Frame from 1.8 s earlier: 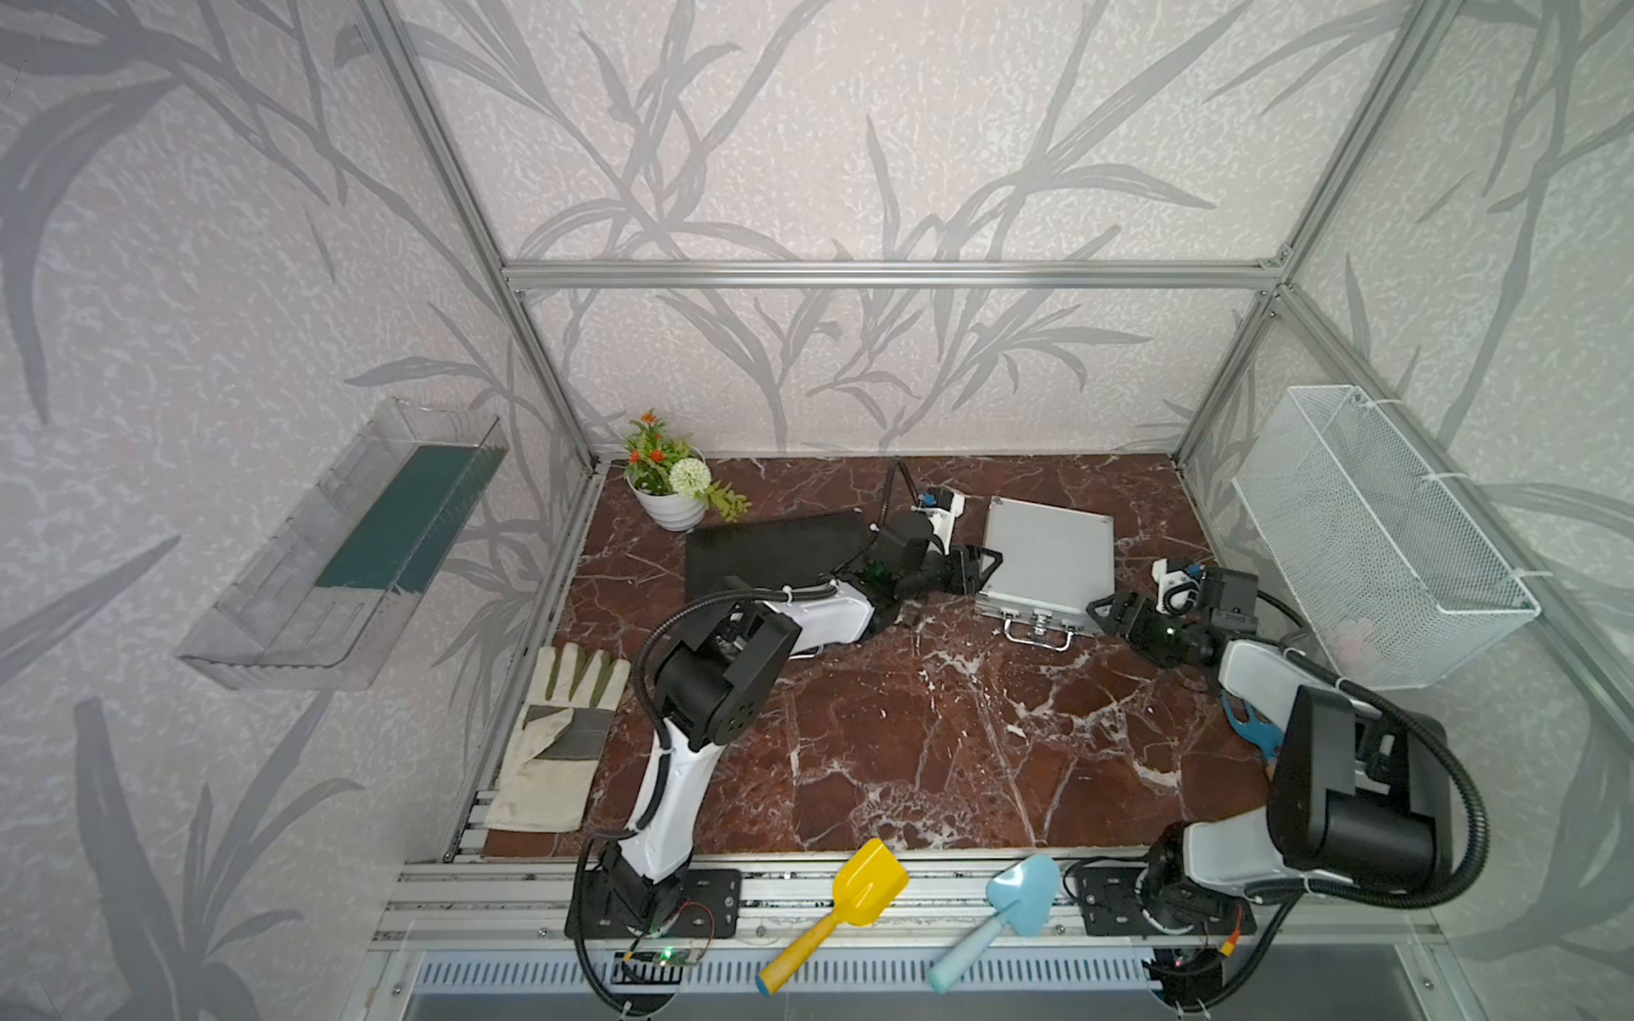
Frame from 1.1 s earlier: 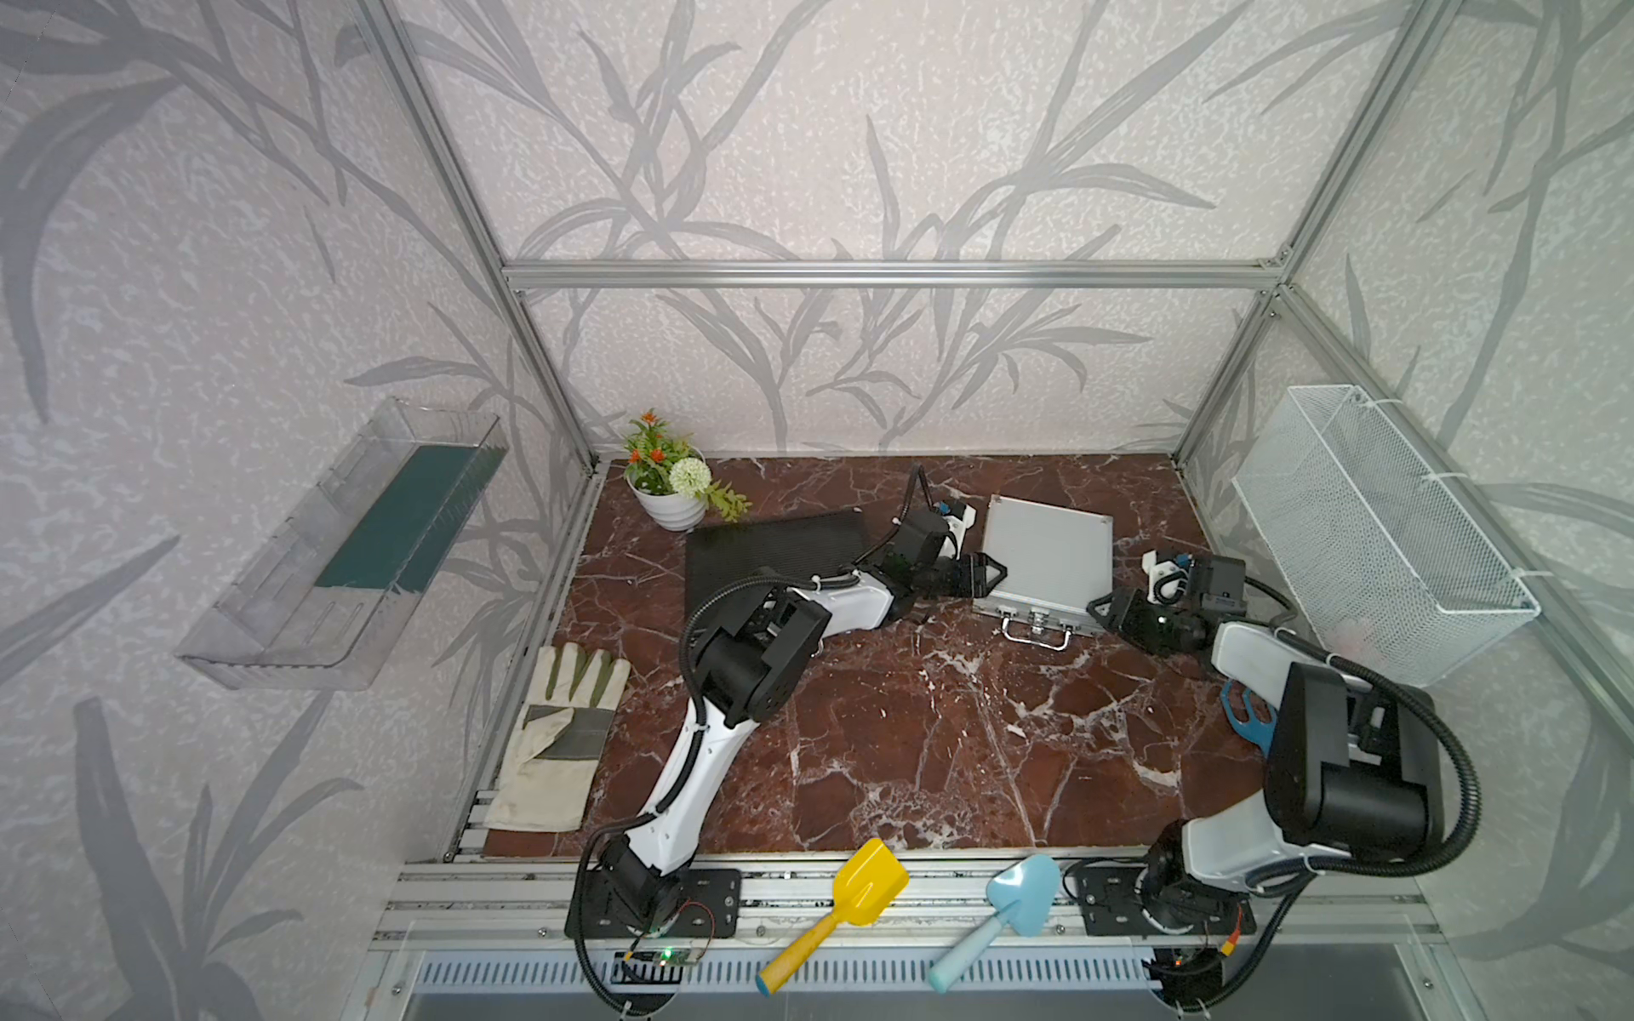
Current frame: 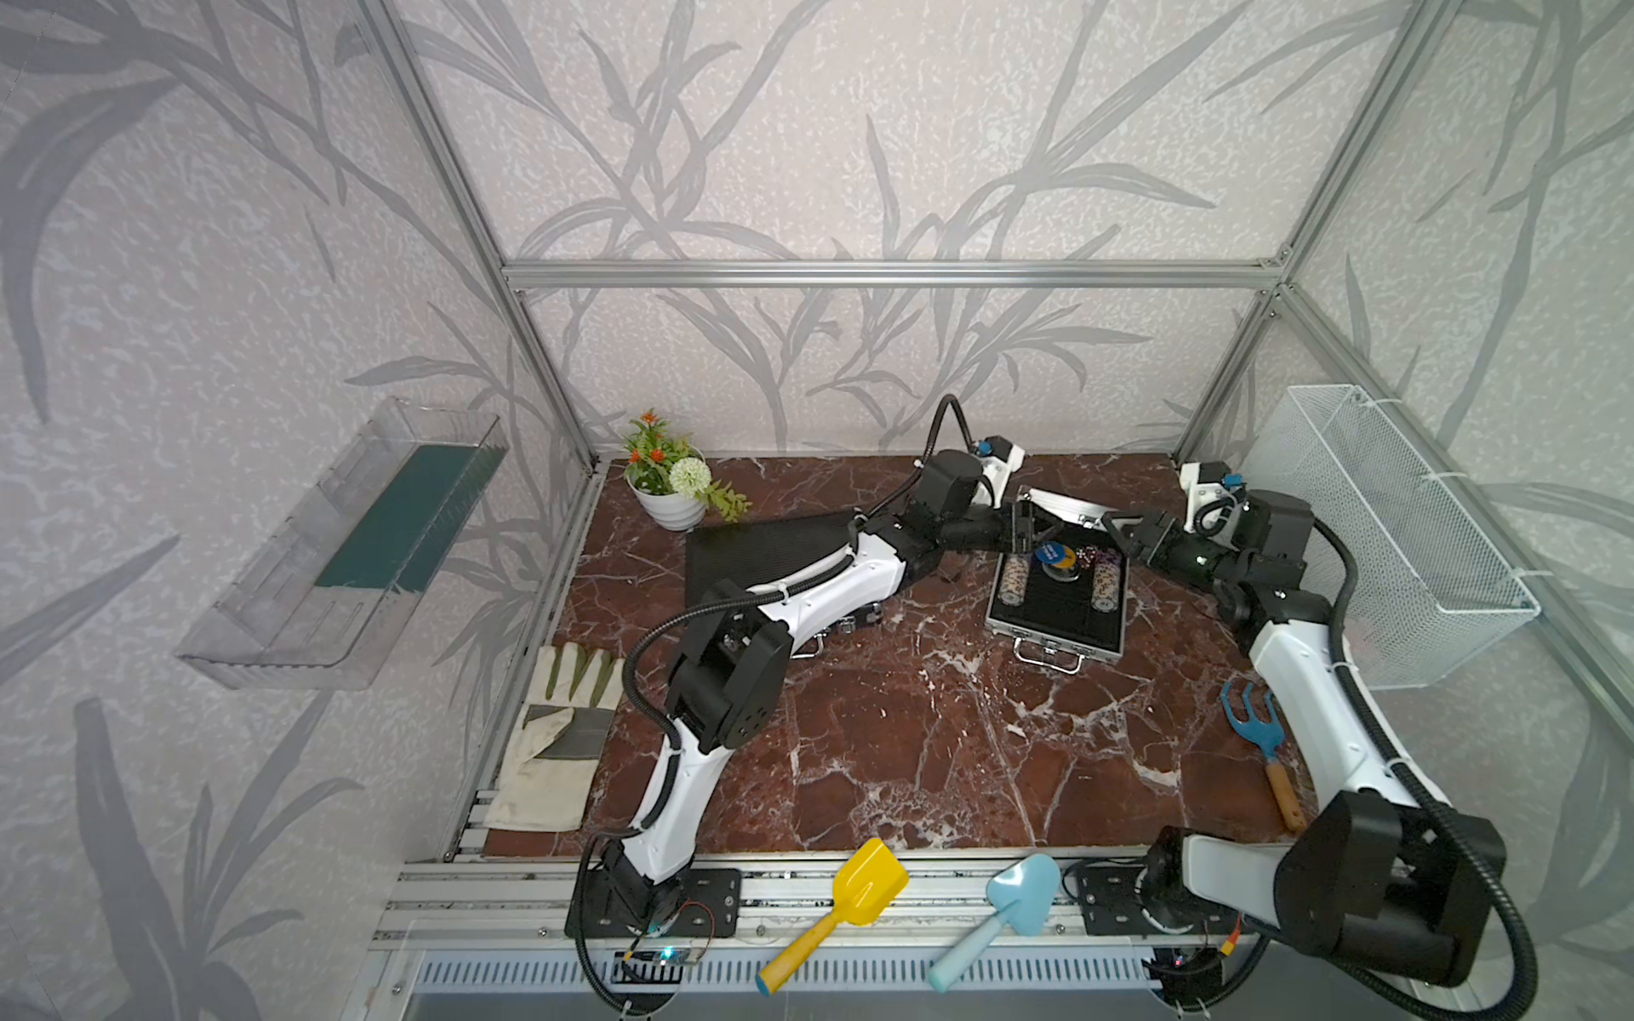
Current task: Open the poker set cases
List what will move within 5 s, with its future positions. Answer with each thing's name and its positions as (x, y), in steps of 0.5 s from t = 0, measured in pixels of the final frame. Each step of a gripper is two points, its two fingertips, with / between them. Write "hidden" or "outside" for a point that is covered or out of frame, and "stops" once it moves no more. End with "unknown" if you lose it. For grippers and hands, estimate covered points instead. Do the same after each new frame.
small silver poker case: (1059, 577) (1062, 589) (1062, 590) (1062, 590) (1057, 590) (1037, 607) (1039, 602) (1049, 577) stops
left gripper: (1049, 521)/(1034, 541) (1065, 513)/(1048, 533) (1031, 539)/(1014, 559) (1029, 569)/(1011, 585) (1019, 567)/(1001, 582) (1009, 572)/(991, 590) (1026, 495)/(1011, 518) (1049, 444)/(1031, 467) (1026, 419)/(1010, 443) (972, 407)/(970, 446) (921, 459)/(925, 503)
right gripper: (1106, 523)/(1123, 549) (1122, 527)/(1137, 553) (1108, 597)/(1123, 620) (1100, 618)/(1116, 638) (1090, 633)/(1108, 651) (1088, 625)/(1106, 646) (1118, 544)/(1136, 567) (1131, 495)/(1146, 521) (1122, 459)/(1139, 486) (1118, 441)/(1135, 469) (1123, 437)/(1137, 467)

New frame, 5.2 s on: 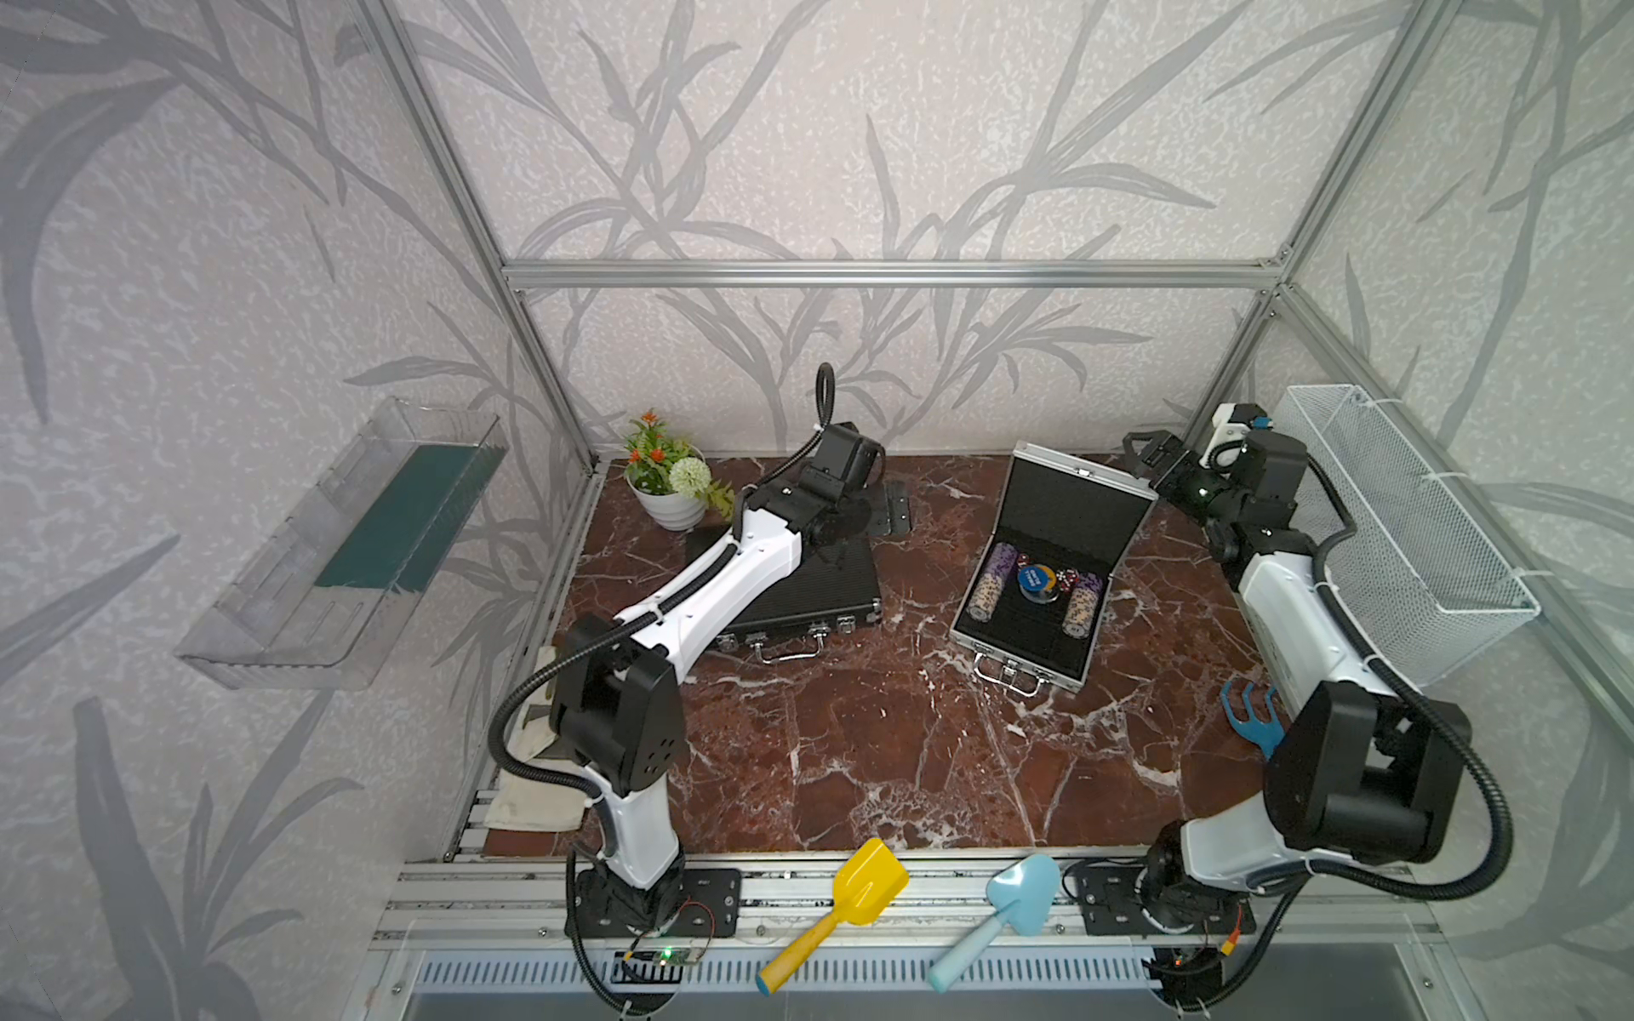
left gripper: (906, 495)/(909, 536) (827, 518)/(833, 554) (783, 541)/(791, 578) (713, 567)/(728, 596) (706, 573)/(720, 600) (711, 576)/(724, 601) (714, 580)/(727, 604) (716, 588)/(729, 609) (725, 600)/(737, 622) (737, 578)/(749, 605) (744, 522)/(754, 550)
right gripper: (1126, 436)/(1139, 467) (1110, 443)/(1113, 483) (1063, 479)/(1069, 516) (1041, 475)/(1050, 507) (1033, 475)/(1043, 505) (990, 499)/(1000, 530) (920, 540)/(934, 567) (892, 572)/(901, 598) (883, 589)/(890, 614) (880, 605)/(889, 629) (865, 625)/(879, 646)

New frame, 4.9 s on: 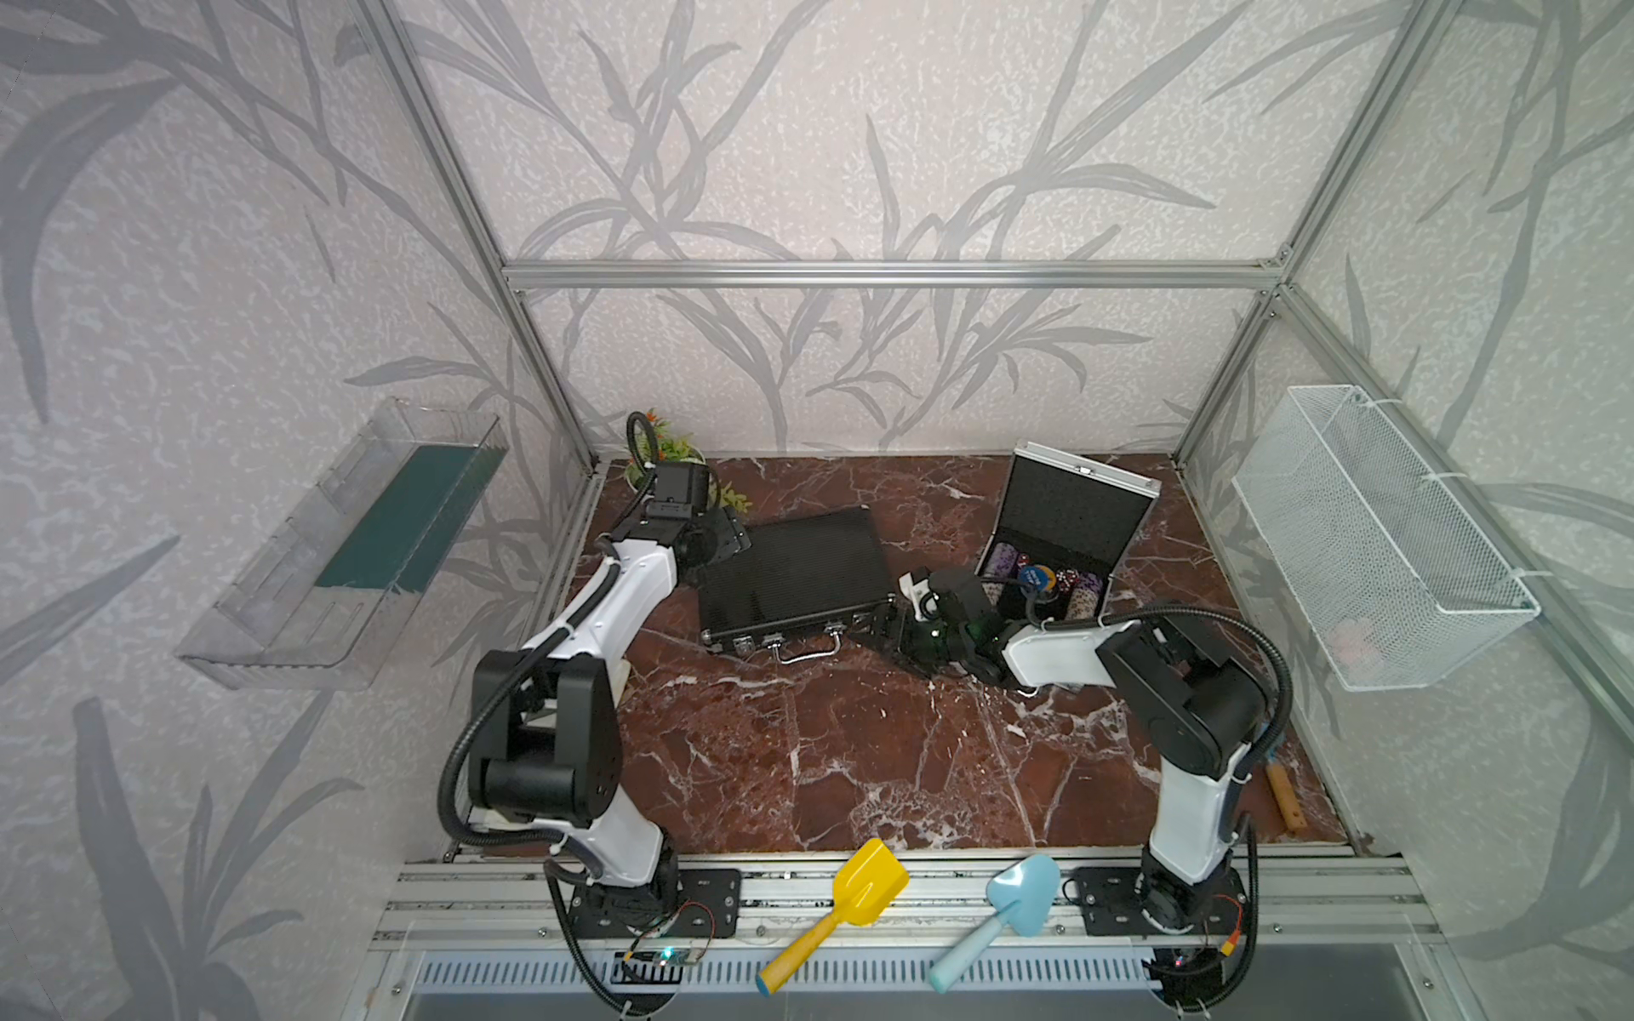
left gripper: (740, 523)/(751, 549) (761, 518)/(766, 554) (763, 516)/(768, 551) (771, 513)/(776, 541) (784, 494)/(789, 524) (795, 489)/(798, 519) (802, 497)/(805, 525) (814, 504)/(817, 530) (812, 500)/(814, 528) (809, 495)/(812, 526) (822, 503)/(822, 531)

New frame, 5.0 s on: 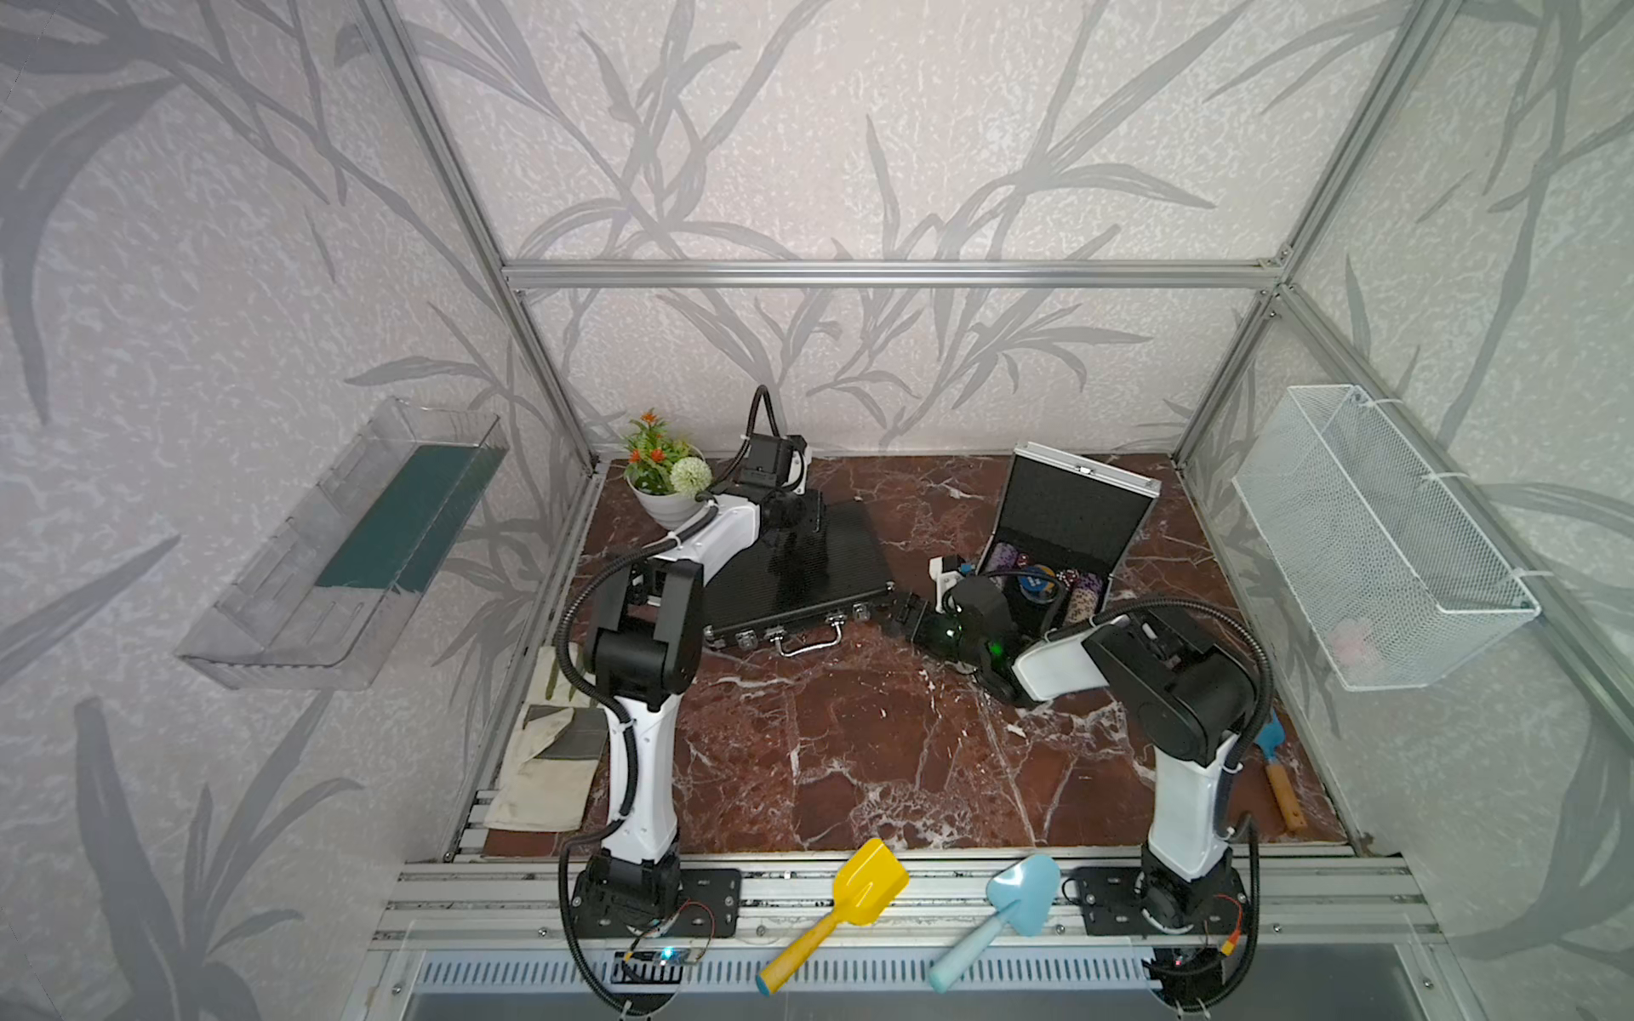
large black poker case: (792, 577) (792, 577) (792, 577) (792, 577) (797, 600) (779, 646) stops
left gripper: (822, 503)/(822, 531) (786, 533)/(794, 572) (746, 580)/(758, 608) (720, 590)/(733, 615) (730, 633)/(740, 656) (723, 679)/(733, 704) (741, 630)/(751, 659) (769, 584)/(776, 616) (780, 577)/(785, 607) stops
right gripper: (873, 607)/(886, 630) (868, 569)/(878, 600) (866, 561)/(880, 587) (868, 559)/(883, 585) (883, 592)/(894, 618) (871, 646)/(878, 674) (863, 680)/(873, 709) stops

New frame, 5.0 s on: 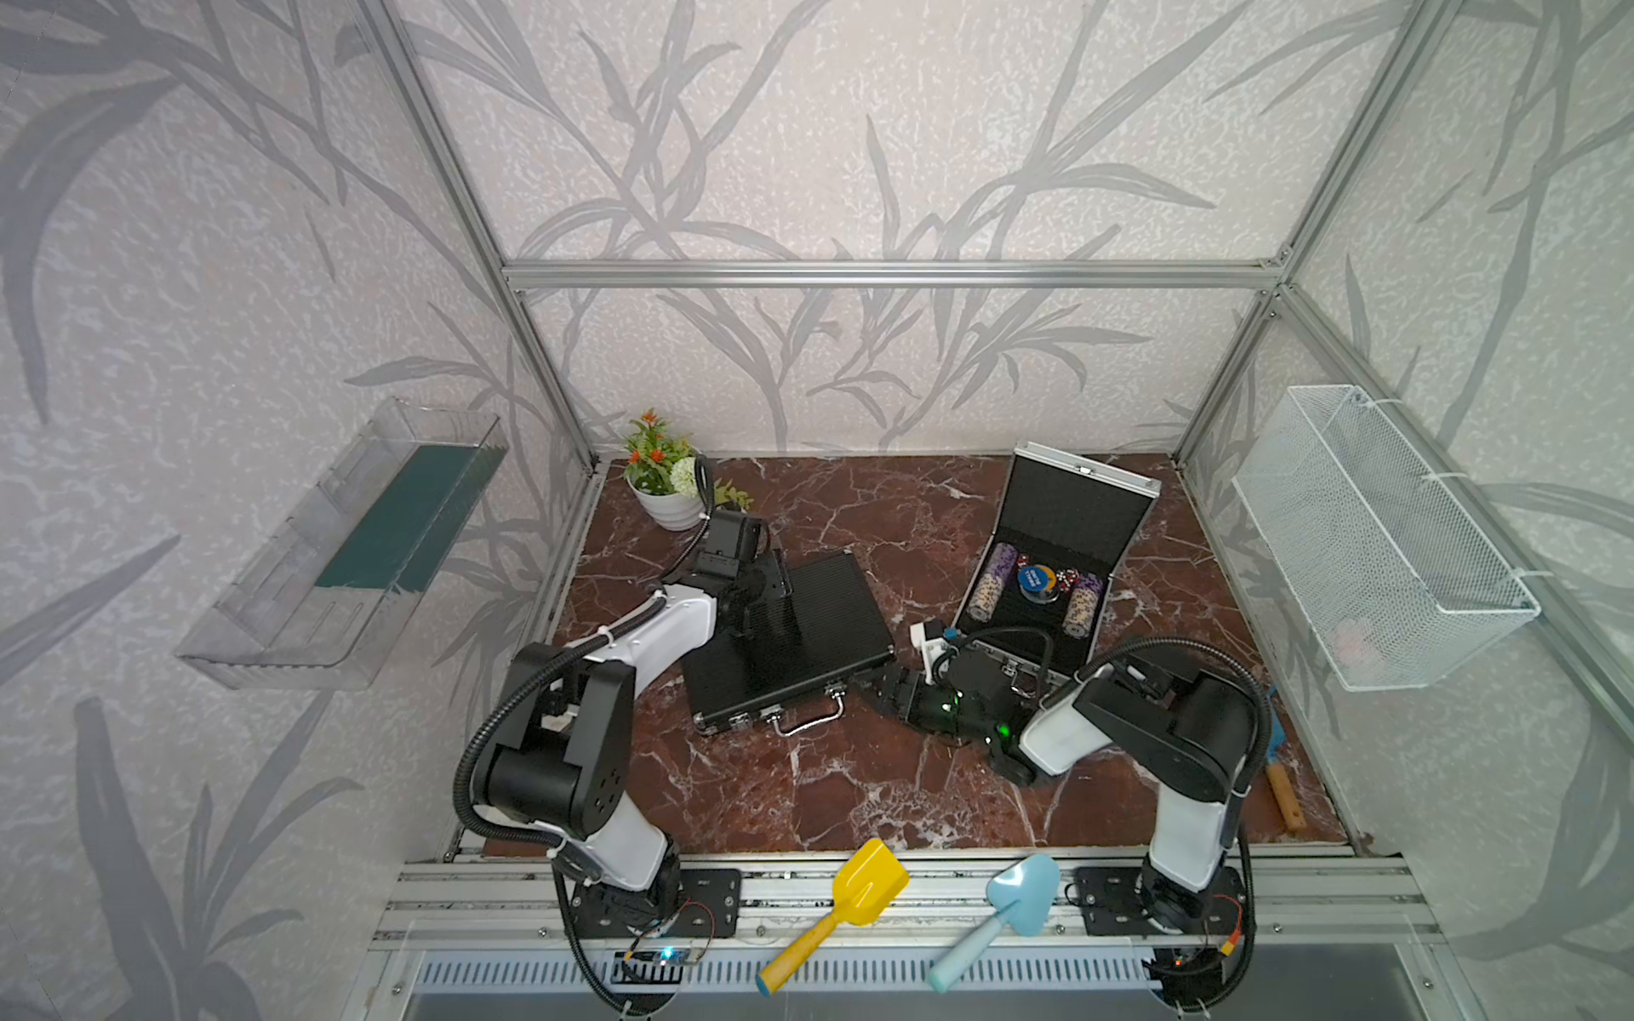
left gripper: (784, 567)/(789, 597) (784, 565)/(789, 595) (785, 563)/(790, 593) (786, 562)/(792, 592) (776, 580)/(783, 612) (749, 627)/(762, 662) (742, 657)/(757, 690) (749, 676)/(764, 705) (756, 694)/(771, 720) stops
right gripper: (860, 682)/(876, 704) (859, 672)/(872, 695) (860, 666)/(873, 690) (863, 659)/(876, 683) (862, 649)/(875, 672) (859, 643)/(872, 668) (857, 640)/(871, 666) (856, 639)/(871, 665) (855, 638)/(871, 664) (852, 622)/(866, 649) (861, 613)/(873, 641)

